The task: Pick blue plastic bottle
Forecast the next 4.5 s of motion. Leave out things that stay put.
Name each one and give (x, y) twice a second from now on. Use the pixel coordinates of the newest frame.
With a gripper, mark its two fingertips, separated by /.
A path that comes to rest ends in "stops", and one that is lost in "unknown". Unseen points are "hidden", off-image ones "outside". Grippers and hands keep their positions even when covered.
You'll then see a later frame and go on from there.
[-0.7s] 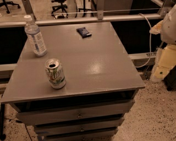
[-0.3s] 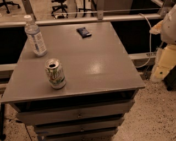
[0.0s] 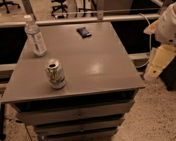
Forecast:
robot gripper: (148, 78)/(144, 31) (115, 64)/(113, 22) (94, 55)/(95, 14) (80, 48)/(83, 8) (66, 43)/(74, 4) (46, 38)/(59, 8) (36, 38)/(50, 13) (30, 41)/(43, 18) (27, 43)/(38, 23) (26, 42)/(35, 29)

